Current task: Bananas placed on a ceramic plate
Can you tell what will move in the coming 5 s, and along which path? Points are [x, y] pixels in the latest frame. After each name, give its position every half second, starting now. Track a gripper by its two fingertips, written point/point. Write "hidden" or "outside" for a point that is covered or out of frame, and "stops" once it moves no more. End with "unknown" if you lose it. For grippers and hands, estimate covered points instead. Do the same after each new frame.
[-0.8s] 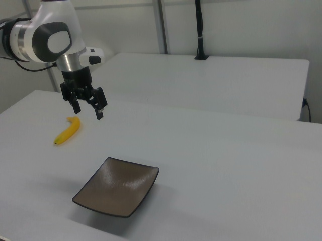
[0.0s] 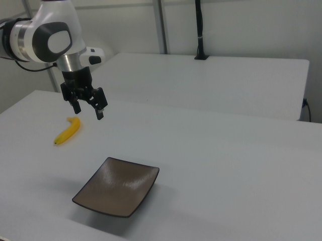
yellow banana: [69, 131] [69, 131] [69, 131] [69, 131] [69, 131] [69, 131] [71, 130] [73, 127] [76, 125] [82, 128] [90, 135]
gripper: [100, 119]/[80, 113] [99, 119]/[79, 113] [92, 118]/[75, 111] [81, 117]/[66, 110] [77, 120]/[62, 113] [81, 133]/[66, 128] [77, 133]/[72, 131] [81, 129]/[76, 127] [82, 127]/[76, 126] [93, 124]/[86, 124] [100, 135]/[91, 136]

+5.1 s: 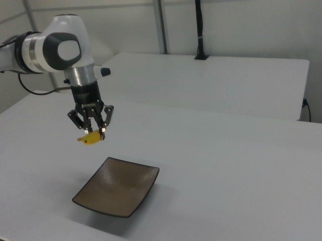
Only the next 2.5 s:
yellow banana: [92, 137] [112, 162] [121, 177] [121, 182] [121, 185] [119, 186]
gripper: [103, 140]/[94, 141] [114, 159]/[102, 159] [118, 152]/[90, 151] [104, 132]/[80, 126] [102, 115]/[81, 112] [103, 119]/[81, 117]

